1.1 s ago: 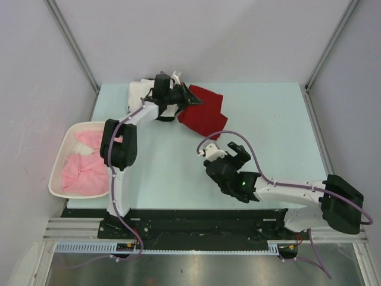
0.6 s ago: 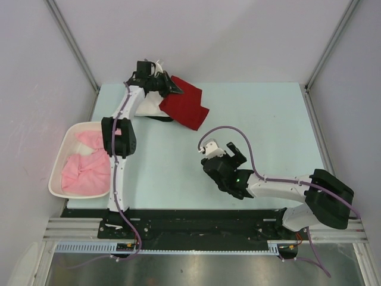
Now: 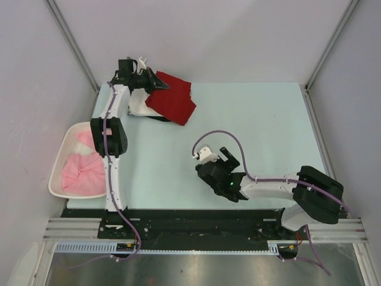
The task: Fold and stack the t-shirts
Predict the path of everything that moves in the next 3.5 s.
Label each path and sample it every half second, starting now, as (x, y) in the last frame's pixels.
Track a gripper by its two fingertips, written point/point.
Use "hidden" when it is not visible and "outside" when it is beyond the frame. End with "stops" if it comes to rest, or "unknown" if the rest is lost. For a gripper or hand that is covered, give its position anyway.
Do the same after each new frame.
red t-shirt: (171, 98) (172, 95) (169, 80) (156, 82) (157, 96) (153, 98) stops
robot's left gripper: (169, 88)/(170, 88) (171, 85)/(171, 84) (167, 70)/(167, 70) (155, 73)/(155, 73) (146, 85)/(156, 75) (117, 100)/(133, 89) (113, 131)/(131, 119) (94, 144)/(115, 135)
robot's right gripper: (214, 165)/(230, 154) (212, 169)/(228, 157) (211, 169)/(227, 157) (211, 171)/(226, 159) (210, 172)/(225, 160) (203, 167)/(218, 154) (183, 139)/(202, 129) (186, 135)/(206, 129)

